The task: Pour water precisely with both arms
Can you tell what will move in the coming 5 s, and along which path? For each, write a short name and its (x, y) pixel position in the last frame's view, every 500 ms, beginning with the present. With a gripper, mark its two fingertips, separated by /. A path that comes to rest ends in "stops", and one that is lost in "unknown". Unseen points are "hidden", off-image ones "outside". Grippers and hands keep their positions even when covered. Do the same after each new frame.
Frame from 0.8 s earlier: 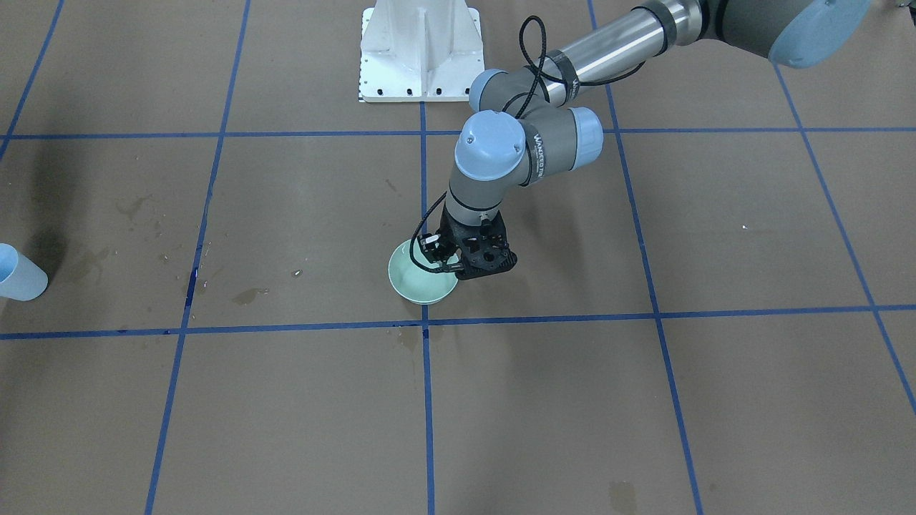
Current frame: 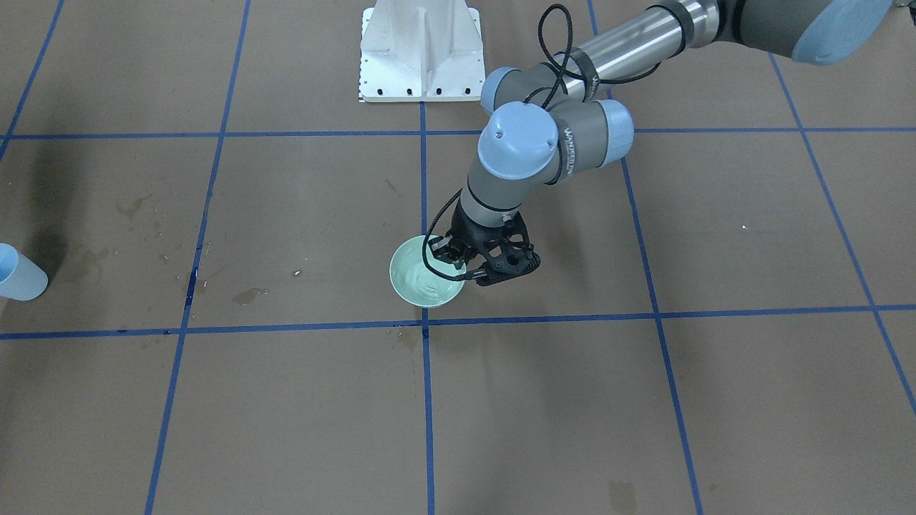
pale green bowl: (426, 272) (545, 260) (688, 220) (739, 204) (751, 204) stops
robot's left gripper: (460, 264)/(459, 264) (573, 256)/(571, 256) (711, 218)/(710, 219) (762, 201)/(761, 201) (775, 198)/(773, 198) (808, 197)/(776, 201) (844, 215)/(800, 216) outside/(897, 229) outside outside outside

